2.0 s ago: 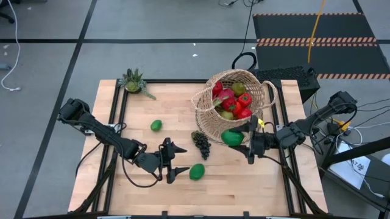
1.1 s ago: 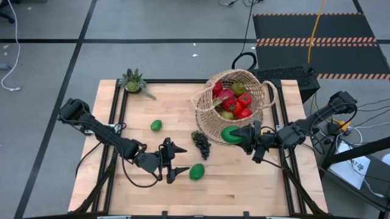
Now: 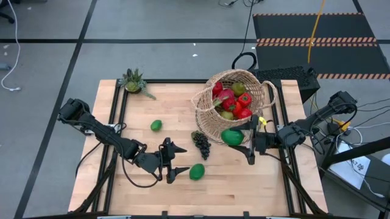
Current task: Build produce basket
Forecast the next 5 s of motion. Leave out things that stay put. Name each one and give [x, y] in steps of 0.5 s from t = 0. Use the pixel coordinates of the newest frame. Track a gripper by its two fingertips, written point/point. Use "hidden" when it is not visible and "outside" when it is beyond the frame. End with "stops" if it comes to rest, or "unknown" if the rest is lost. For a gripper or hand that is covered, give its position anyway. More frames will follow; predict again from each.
dark green avocado: [232, 137] [232, 138] [232, 140] [232, 139] [232, 138] [233, 129] [234, 107] [236, 93] [240, 95] [243, 97] [244, 99]
robot's right gripper: [228, 145]/[230, 129] [229, 144]/[229, 131] [229, 141]/[229, 133] [229, 142]/[229, 132] [229, 144]/[229, 130] [228, 142]/[230, 127] [227, 110]/[234, 97] [229, 96]/[236, 84] [234, 97]/[240, 86] [238, 96]/[244, 85] [237, 97]/[245, 84]

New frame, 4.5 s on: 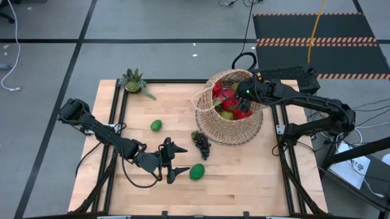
green avocado: [197, 172] [197, 172] [197, 172] [197, 172] [197, 172] [197, 172] [200, 173] [202, 173] [203, 171] stops
robot's left gripper: [188, 152]/[190, 169] [188, 152]/[190, 169] [189, 152]/[191, 169] [200, 167]/[202, 184] [197, 167]/[202, 183] [191, 166]/[197, 181] [192, 167]/[198, 182] [197, 168]/[202, 184] [197, 165]/[202, 180] [200, 165]/[205, 180] [201, 166]/[205, 179]
robot's right gripper: [238, 96]/[244, 85] [237, 97]/[245, 84] [235, 112]/[240, 96] [239, 149]/[237, 128] [242, 162]/[239, 142] stops

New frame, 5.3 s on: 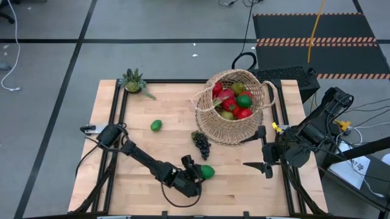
green avocado: [206, 172] [206, 166] [206, 161] [208, 158] [210, 156] [210, 155] [210, 155] [210, 153] stops
robot's left gripper: [202, 166]/[205, 179] [205, 163]/[206, 177] [205, 153]/[202, 166] [209, 150]/[205, 158] [209, 149]/[206, 157] [209, 148]/[206, 159] [207, 146]/[207, 161] [206, 145]/[209, 162] [205, 147]/[210, 161] stops

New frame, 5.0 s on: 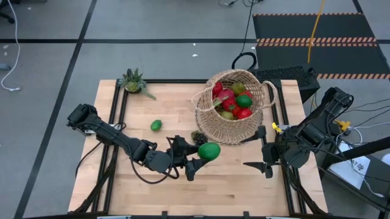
green avocado: [209, 151] [210, 153] [210, 153] [211, 147] [215, 118] [217, 94] [224, 86] [228, 93] [223, 102] [219, 109] [219, 109]
robot's left gripper: [205, 148]/[210, 159] [206, 145]/[209, 162] [206, 146]/[209, 163] [207, 141]/[210, 158] [210, 112]/[216, 128] [211, 87]/[217, 101] [218, 81]/[224, 94] [223, 87]/[228, 99] [221, 87]/[226, 104] [209, 89]/[215, 103] [181, 97]/[187, 107]
robot's right gripper: [243, 163]/[240, 143] [243, 163]/[240, 143] [243, 163]/[240, 143] [243, 164]/[240, 143] [241, 152]/[242, 132] [241, 145]/[243, 133] [243, 134]/[243, 133] [246, 131]/[246, 131] [246, 131]/[247, 131] [246, 132]/[246, 131] [243, 135]/[243, 135]

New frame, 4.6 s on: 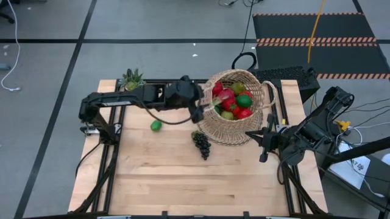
small green lime: [156, 125] hidden hidden hidden hidden [156, 125] [163, 124] [174, 121] [186, 127] [194, 137] [207, 129]
robot's left gripper: [204, 91]/[209, 104] [178, 101]/[184, 111] [164, 116]/[170, 125] [160, 122]/[166, 130] [152, 120]/[162, 131] [153, 121]/[161, 131] [156, 123]/[162, 129] [172, 118]/[176, 126] [187, 121]/[188, 132] [195, 131]/[195, 142] [207, 124]/[210, 132]
robot's right gripper: [245, 133]/[245, 132] [243, 135]/[243, 135] [243, 136]/[243, 136] [243, 136]/[243, 136] [241, 136]/[241, 136] [238, 136]/[238, 136] [238, 137]/[238, 136] [236, 136]/[236, 136] [235, 138]/[235, 138] [230, 148]/[230, 146] [222, 139]/[226, 127]

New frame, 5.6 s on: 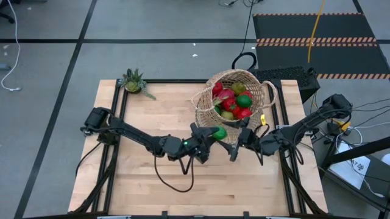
small green lime: [219, 133] [220, 132] [221, 132] [225, 139] [230, 145] [235, 152] [235, 152] [236, 152] [236, 152] stops
robot's left gripper: [219, 130]/[220, 136] [219, 129]/[220, 136] [212, 122]/[216, 134] [200, 111]/[209, 124] [205, 121]/[209, 133] [207, 122]/[211, 135] stops
robot's right gripper: [216, 139]/[222, 123] [216, 137]/[220, 126] [219, 137]/[222, 126] [228, 145]/[230, 133] [233, 156]/[234, 145] [235, 159]/[236, 150] [235, 158]/[236, 151] [235, 158]/[236, 151] [235, 158]/[236, 150] [236, 158]/[238, 148] [239, 156]/[240, 143]

